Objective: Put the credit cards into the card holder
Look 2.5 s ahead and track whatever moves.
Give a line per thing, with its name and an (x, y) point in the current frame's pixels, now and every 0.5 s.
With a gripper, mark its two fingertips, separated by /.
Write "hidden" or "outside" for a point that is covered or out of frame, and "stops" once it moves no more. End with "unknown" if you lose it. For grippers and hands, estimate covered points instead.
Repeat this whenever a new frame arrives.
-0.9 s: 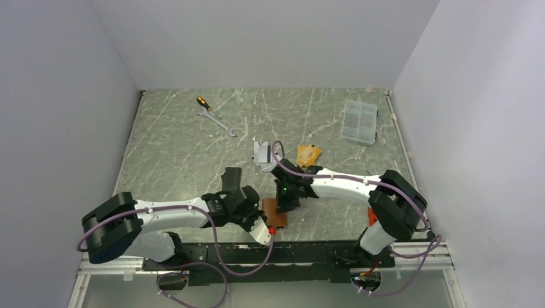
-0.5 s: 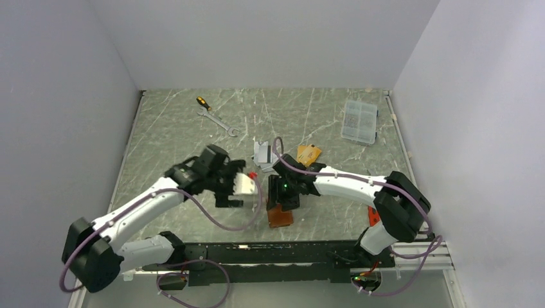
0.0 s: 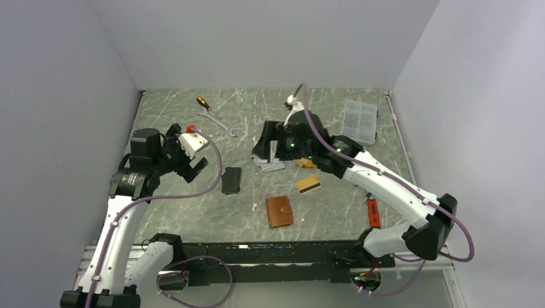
robot's left gripper: (187, 142)/(204, 164) (174, 159)/(195, 163) (173, 150)/(195, 155) (178, 148)/(200, 155) stops
robot's right gripper: (254, 150)/(277, 150) (347, 162)/(371, 171) (365, 160)/(386, 173) (362, 151)/(384, 163) (356, 149)/(379, 156) (353, 148)/(377, 154)

